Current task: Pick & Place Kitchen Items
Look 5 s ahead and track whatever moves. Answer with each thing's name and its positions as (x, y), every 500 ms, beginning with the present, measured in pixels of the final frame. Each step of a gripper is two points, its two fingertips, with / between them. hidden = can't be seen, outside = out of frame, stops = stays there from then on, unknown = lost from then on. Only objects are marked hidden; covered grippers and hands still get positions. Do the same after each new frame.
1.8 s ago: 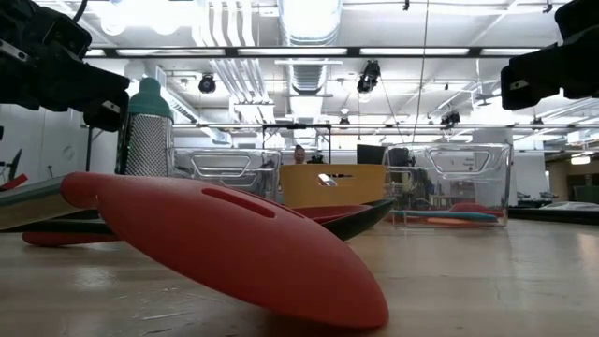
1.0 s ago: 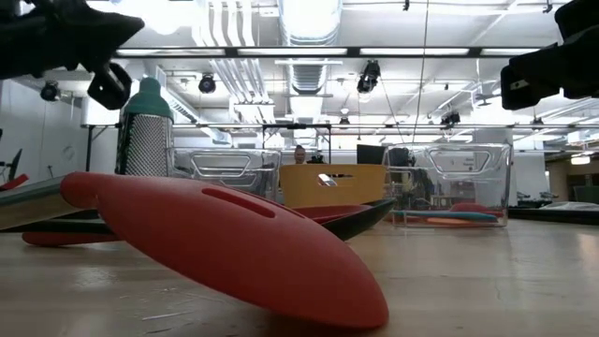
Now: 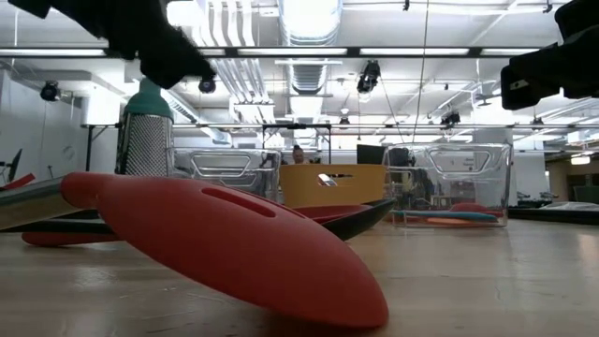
blue spoon: hidden hidden hidden hidden (198, 216) (212, 201) (213, 138) (215, 83) (217, 120) (219, 146) (220, 152)
robot's left gripper: (214, 66)/(208, 58) (217, 157)/(206, 158) (214, 197)/(204, 205) (219, 210)/(211, 218) (220, 216)/(216, 220) (233, 192)/(232, 194) (238, 109)/(240, 109) (229, 70)/(233, 69) (228, 105)/(232, 105) (232, 129)/(236, 130) (235, 140)/(239, 140)

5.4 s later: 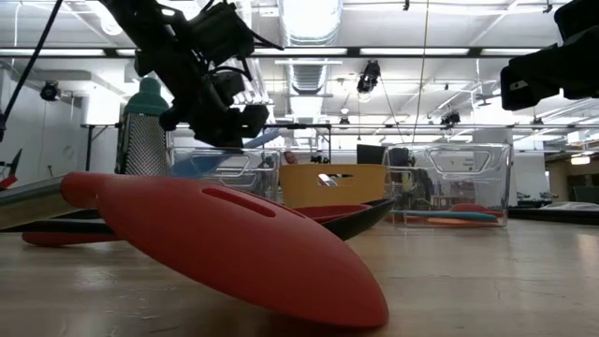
blue spoon: (221, 156) (222, 172) (224, 187) (224, 197) stops
robot's left gripper: (234, 144)/(237, 145) (230, 151)/(234, 151) (230, 154)/(238, 155) (244, 136)/(252, 137) (240, 114)/(239, 110) (200, 100)/(190, 89) (205, 96)/(195, 83) (204, 99)/(194, 86) (180, 105)/(161, 95) (164, 159)/(145, 157) (167, 197)/(149, 202)

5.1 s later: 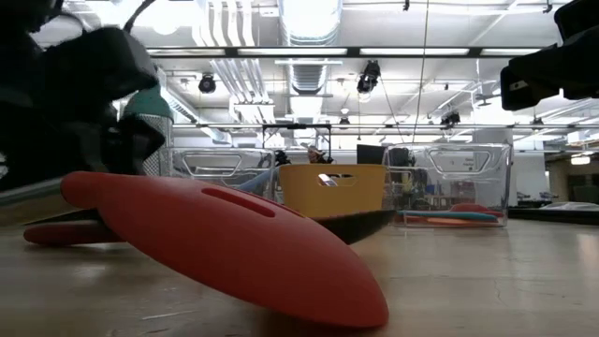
solid red spoon: (203, 228) (200, 226) (191, 227) (197, 188) (205, 156) (214, 144) (222, 132) (223, 144) (217, 172) (213, 195) (213, 195)
robot's left gripper: (164, 205)/(147, 211) (165, 212)/(146, 219) (164, 215)/(156, 219) (186, 186)/(181, 189) (211, 88)/(215, 88) (219, 77)/(225, 76) (223, 114)/(228, 114) (218, 136)/(224, 137) (215, 148)/(221, 149) (217, 142)/(226, 143) (259, 85)/(266, 82)

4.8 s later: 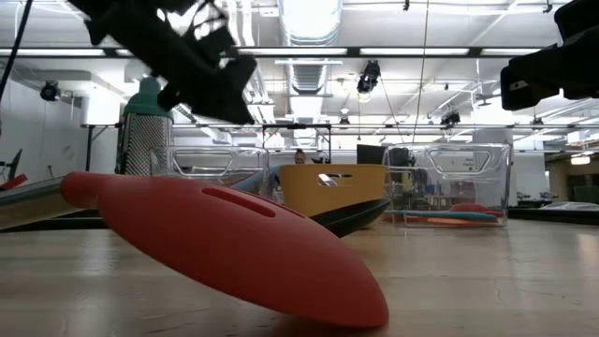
black slotted spoon: (198, 222) (198, 222) (198, 222) (198, 222) (198, 222) (198, 222) (198, 222) (195, 221) (195, 210) (192, 88) (217, 61)
robot's left gripper: (240, 115)/(248, 115) (261, 50)/(265, 42) (269, 104)/(271, 100) (215, 150)/(197, 136) (190, 185)/(176, 180) (184, 199)/(169, 194) (187, 218)/(173, 217) (190, 215)/(181, 214) (200, 209)/(195, 209) (236, 65)/(239, 64) (231, 47)/(238, 44)

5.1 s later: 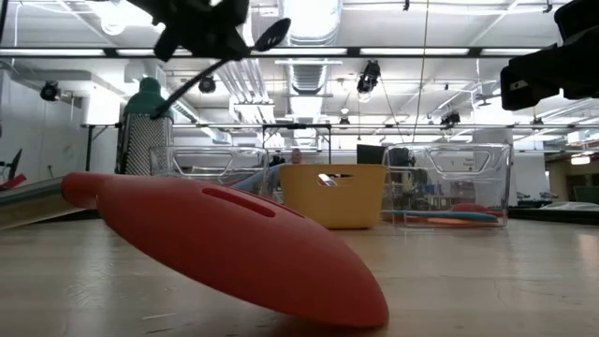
black slotted spoon: (224, 62) (227, 94) (230, 127) (231, 155) (227, 168) (225, 171) stops
robot's left gripper: (235, 52)/(241, 49) (236, 87)/(242, 86) (237, 114)/(244, 114) (239, 145)/(246, 146) (240, 155)/(247, 156) (242, 156)/(249, 157) (240, 157)/(249, 158) (240, 132)/(253, 134) (261, 63)/(257, 50) (175, 16)/outside (98, 58)/(6, 17)

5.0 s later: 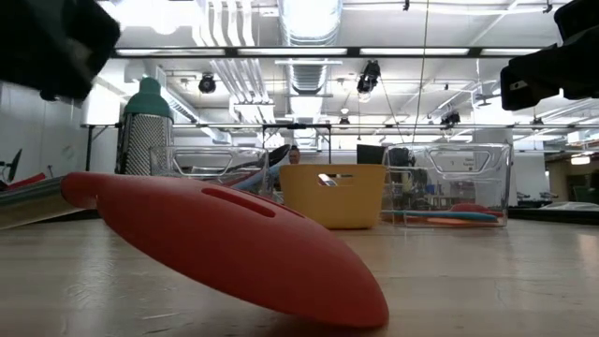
red slotted spoon with metal shaft: (183, 234) (183, 234) (183, 234) (187, 230) (187, 78) (191, 45) (241, 76) (235, 131) (218, 156) (218, 164) (218, 164)
robot's left gripper: (98, 58)/(6, 17) (78, 152)/outside (75, 184)/outside (74, 188)/(24, 191) (170, 82)/(159, 81) (220, 5)/(227, 3) (252, 62)/(258, 60) (246, 116)/(252, 116) (232, 139)/(239, 140) (229, 141)/(240, 142) (231, 118)/(245, 118)

